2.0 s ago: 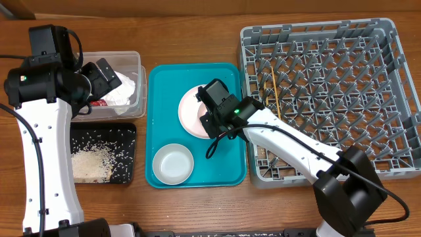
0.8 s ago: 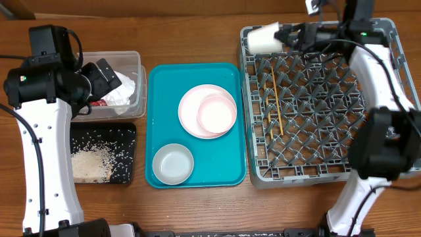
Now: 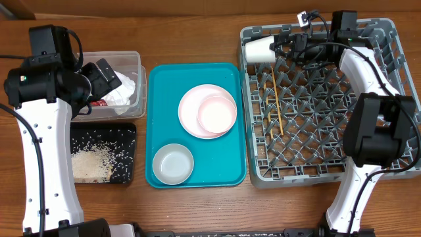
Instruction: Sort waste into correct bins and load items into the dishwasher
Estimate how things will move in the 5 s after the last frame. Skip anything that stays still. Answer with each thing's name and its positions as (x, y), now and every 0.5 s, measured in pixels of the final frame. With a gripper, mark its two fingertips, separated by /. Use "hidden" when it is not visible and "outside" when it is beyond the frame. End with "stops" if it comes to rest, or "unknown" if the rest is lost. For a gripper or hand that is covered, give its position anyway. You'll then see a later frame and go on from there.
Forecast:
white cup: (261, 50) (269, 47) (285, 58) (287, 59) (286, 59) stops
robot's right gripper: (271, 49)/(271, 49) (275, 56)/(275, 56) (295, 65)/(296, 65) (309, 50)/(311, 50) (299, 46)/(299, 46) (292, 59)/(292, 59) (252, 57)/(254, 57) (196, 113)/(200, 111) (201, 124)/(207, 119) (203, 128)/(210, 123) (206, 129)/(210, 126)

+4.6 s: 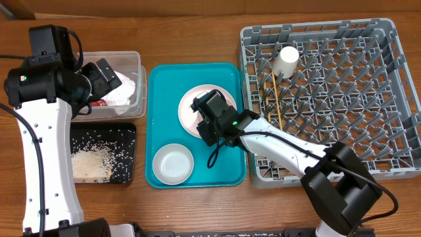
small pink bowl: (215, 113) (215, 111) (216, 110) (213, 102) (233, 84) (289, 57) (282, 81) (289, 82) (287, 86) stops
robot's right gripper: (204, 129)/(210, 124) (206, 130)/(210, 127) (207, 130)/(211, 127) (204, 122)/(204, 122) (220, 68)/(221, 68) (296, 54)/(296, 54) (289, 74)/(289, 74) (305, 74)/(306, 75) (318, 77)/(320, 81) (296, 74)/(296, 74) (294, 78)/(294, 78)

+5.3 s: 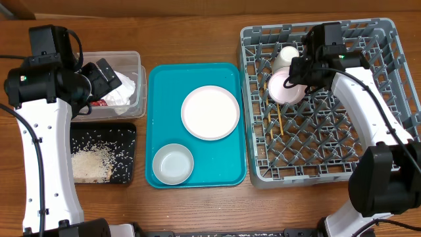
robot's right gripper: (295, 75)/(295, 75) (292, 79)/(292, 79) (291, 67)/(296, 68) (213, 116)/(220, 113) (165, 178)/(170, 169) (159, 177)/(164, 166) (164, 180)/(168, 170) (161, 189)/(164, 181) (163, 186)/(164, 181) stops

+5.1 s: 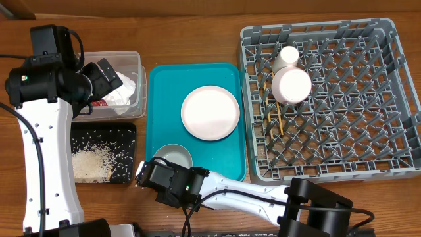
grey bowl: (172, 165) (172, 164) (208, 136) (243, 107) (274, 102) (291, 121) (297, 127) (298, 133) stops
robot's right gripper: (164, 185)/(165, 182) (164, 183)/(164, 183) (157, 170)/(157, 170) (223, 90)/(223, 90) (285, 98)/(285, 98) (296, 120)/(296, 120) (314, 118)/(314, 118) (332, 115)/(334, 117) (299, 84)/(303, 86) (190, 117)/(206, 107) (189, 130)/(198, 123)

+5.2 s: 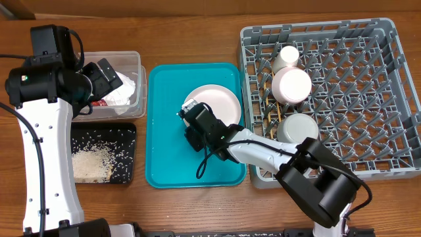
pink plate: (212, 111) (247, 86) (274, 70) (270, 86) (273, 92) (276, 97) stops
robot's right gripper: (190, 131)/(197, 125) (180, 115)/(180, 115) (277, 66)/(277, 66) (269, 60)/(269, 60) (272, 69)/(272, 69) (281, 75)/(285, 78) (280, 70)/(293, 75) (286, 71)/(302, 72) (300, 69)/(316, 70) (300, 43)/(333, 43) (301, 46)/(334, 47)

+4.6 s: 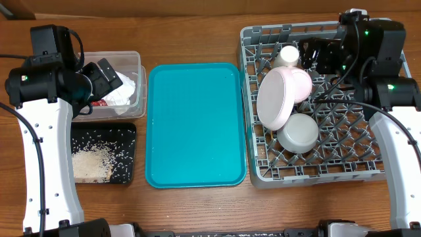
robot's left gripper: (85, 103)/(116, 80) (85, 103)/(116, 80) (85, 103)/(116, 80) (85, 103)/(116, 80) (85, 103)/(116, 80) (85, 103)/(116, 80) (85, 103)/(116, 80) (85, 103)/(116, 80) (85, 103)/(116, 80) (100, 98)/(134, 79) (109, 124)/(148, 112)
robot's right gripper: (300, 45)/(333, 46) (301, 46)/(334, 47) (304, 44)/(338, 45) (335, 65)/(384, 56) (307, 133)/(347, 120) (295, 136)/(329, 125) (293, 138)/(325, 131) stops

